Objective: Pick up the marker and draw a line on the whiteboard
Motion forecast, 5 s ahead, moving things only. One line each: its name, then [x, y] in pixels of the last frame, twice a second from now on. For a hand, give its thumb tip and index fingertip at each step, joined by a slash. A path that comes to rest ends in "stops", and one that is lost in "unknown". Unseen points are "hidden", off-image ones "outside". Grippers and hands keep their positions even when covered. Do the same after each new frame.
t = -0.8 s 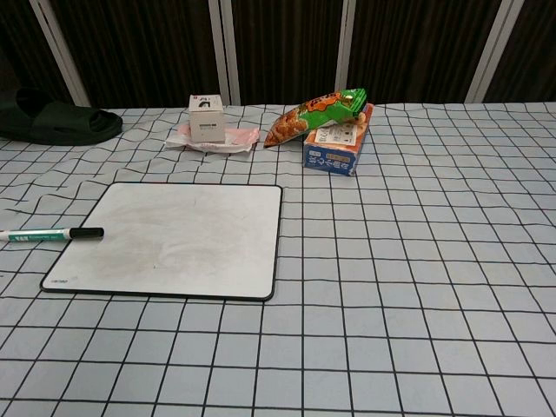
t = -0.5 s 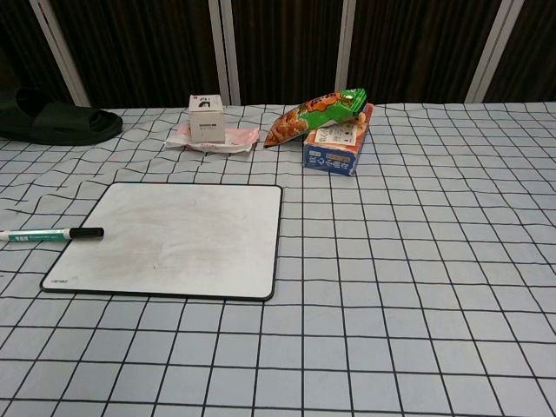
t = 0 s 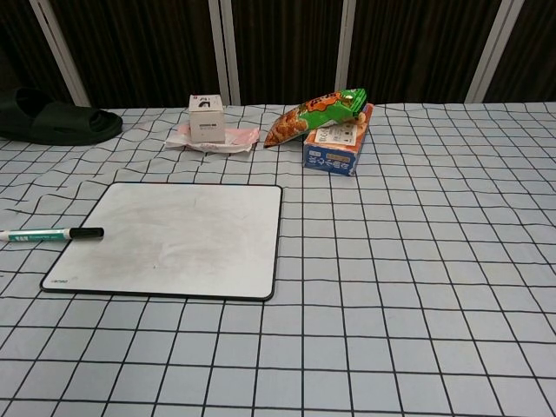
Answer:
green and white marker with black cap: [47, 235] [47, 235] [47, 235] [47, 235] [65, 210] [135, 164] [202, 170] [223, 180] [210, 184] [176, 165] [181, 163]
left robot hand with orange thumb: outside outside [38, 240]/[50, 220] [56, 243]/[64, 227] [76, 217]/[80, 202] [143, 165]/[142, 145] [208, 172]/[206, 153] [229, 182]/[226, 164] [216, 187]/[215, 170] [182, 168]/[179, 150] [186, 166]/[182, 148]

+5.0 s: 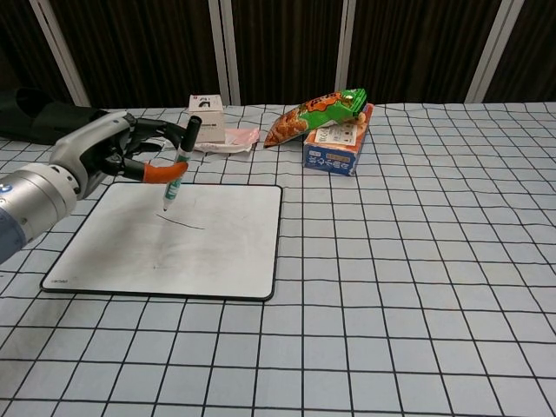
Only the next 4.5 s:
green and white marker with black cap: [181, 163] [193, 177] [195, 177] [194, 182] [189, 187] [170, 173] [127, 158] [52, 215] [22, 236] [40, 251]
left robot hand with orange thumb: [186, 166]/[182, 148] [199, 180]/[196, 162] [201, 178]/[198, 161] [200, 184]/[198, 167] [195, 190]/[193, 172] [176, 176]/[172, 156] [132, 163]/[131, 142] [62, 224]/[65, 200] [41, 243]/[43, 215] [42, 234]/[60, 177]

